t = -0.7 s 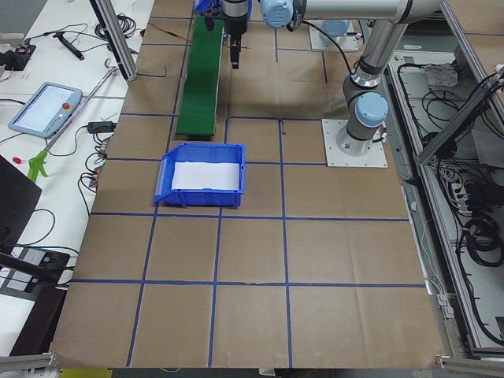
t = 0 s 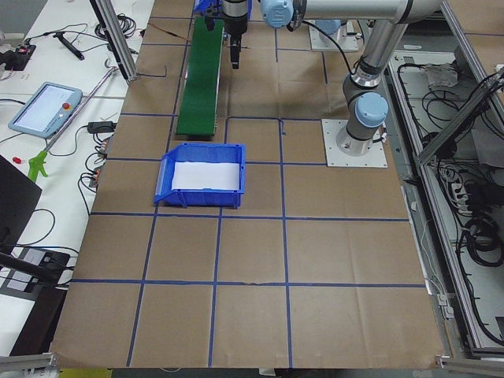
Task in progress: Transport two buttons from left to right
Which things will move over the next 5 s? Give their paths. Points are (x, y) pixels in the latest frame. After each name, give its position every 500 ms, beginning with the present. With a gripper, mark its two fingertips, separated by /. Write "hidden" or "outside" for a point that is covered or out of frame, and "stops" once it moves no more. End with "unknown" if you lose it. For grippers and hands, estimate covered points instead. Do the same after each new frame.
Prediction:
robot's right gripper: outside outside outside (220, 1)/outside (218, 1)/outside outside outside outside outside outside outside

